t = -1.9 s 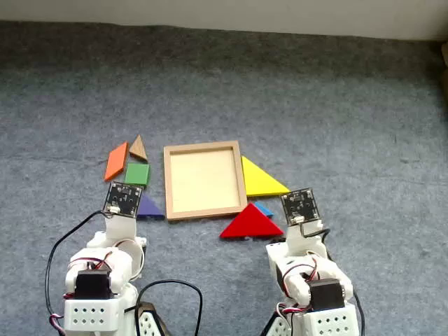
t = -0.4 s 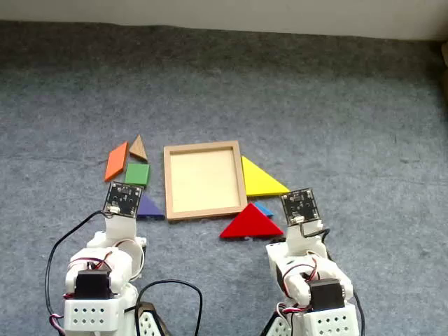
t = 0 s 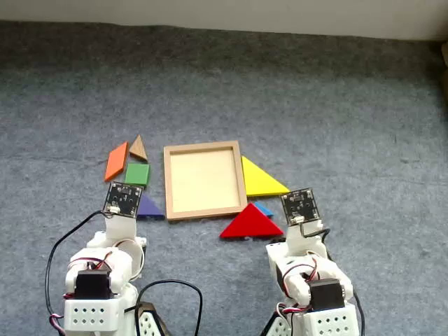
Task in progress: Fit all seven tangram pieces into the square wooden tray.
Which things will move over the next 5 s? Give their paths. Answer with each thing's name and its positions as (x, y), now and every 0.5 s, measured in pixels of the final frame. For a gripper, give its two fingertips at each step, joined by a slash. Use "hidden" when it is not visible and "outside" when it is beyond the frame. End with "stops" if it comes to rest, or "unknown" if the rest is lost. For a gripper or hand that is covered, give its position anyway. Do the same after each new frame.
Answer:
large yellow triangle: (262, 180) (262, 180) (262, 180) (262, 180) (262, 180) (262, 180) (270, 185) stops
right gripper: (291, 234)/(298, 232) (309, 230)/(316, 229) (316, 210)/(324, 209) (293, 199)/(305, 195) (271, 187)/(285, 181) (259, 191)/(277, 180) (261, 192)/(282, 183) (263, 193)/(282, 184) stops

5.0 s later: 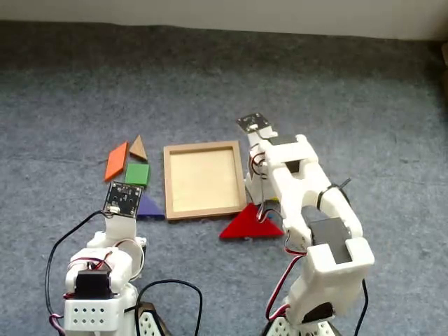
large yellow triangle: (271, 187) (274, 187) hidden hidden hidden hidden hidden hidden (230, 174) stops
right gripper: (263, 197)/(280, 186) (266, 195)/(283, 186) (272, 179)/(289, 171) (242, 180)/(260, 174) (214, 190)/(232, 186) (215, 189)/(232, 182) (215, 188)/(232, 178) (217, 184)/(235, 173) (219, 179)/(237, 169) (232, 195)/(248, 180) (248, 216)/(260, 196)

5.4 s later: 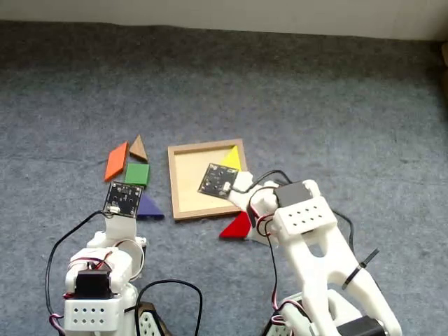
large red triangle: (251, 223) (251, 223) (249, 221) (248, 220) (248, 220) (244, 221) (239, 221) (239, 221) (239, 221) (238, 220) (233, 213)
right gripper: (261, 232)/(270, 208) (255, 242)/(261, 211) (249, 239)/(256, 211) (247, 236)/(255, 210) (247, 235)/(255, 207) (244, 230)/(253, 203) (240, 227)/(252, 195) (237, 230)/(253, 183) (234, 238)/(249, 187) (233, 237)/(244, 200) (230, 228)/(241, 200)

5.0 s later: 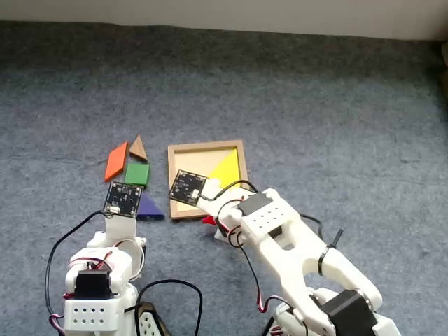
large red triangle: (233, 213) (225, 201) hidden hidden (208, 192) (210, 196) stops
right gripper: (230, 228)/(241, 200) (223, 217)/(234, 188) (213, 204)/(224, 176) (206, 199)/(216, 171) (205, 204)/(218, 169) (206, 202)/(224, 165) (207, 199)/(225, 174) (216, 199)/(233, 180) (225, 197)/(242, 180) (255, 202)/(270, 186) (256, 216)/(274, 197)

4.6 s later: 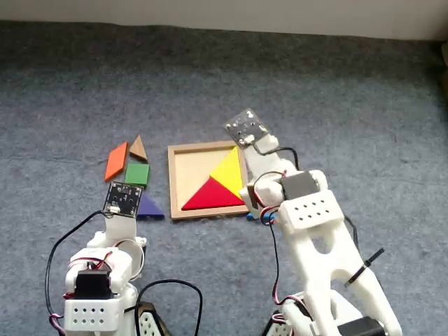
small blue triangle: (261, 215) hidden hidden hidden hidden hidden hidden (249, 215) (242, 215) (236, 215) (234, 214)
right gripper: (262, 204)/(277, 188) (255, 219)/(273, 199) (251, 232)/(269, 210) (250, 233)/(266, 214) (250, 232)/(264, 215) (251, 234)/(264, 217) (252, 235)/(264, 219) (251, 227)/(260, 214) (247, 223)/(256, 211) (241, 221)/(250, 210) (238, 218)/(247, 207)

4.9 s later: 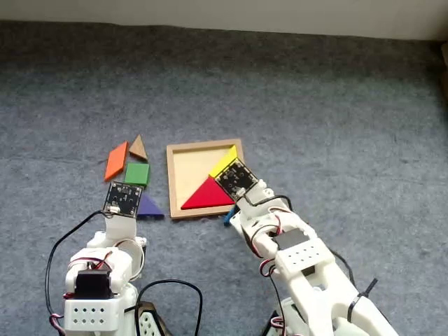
small blue triangle: (234, 214) (234, 212) (234, 210) hidden hidden (232, 208) (224, 204) (211, 195) (193, 189) hidden hidden
right gripper: (238, 218)/(247, 208) (237, 216)/(246, 206) (235, 214)/(245, 203) (231, 215)/(240, 204) (234, 214)/(243, 203) (235, 212)/(244, 202) (227, 209)/(236, 198) (213, 200)/(222, 189) (195, 194)/(204, 183) (184, 200)/(193, 189) (186, 204)/(194, 193)

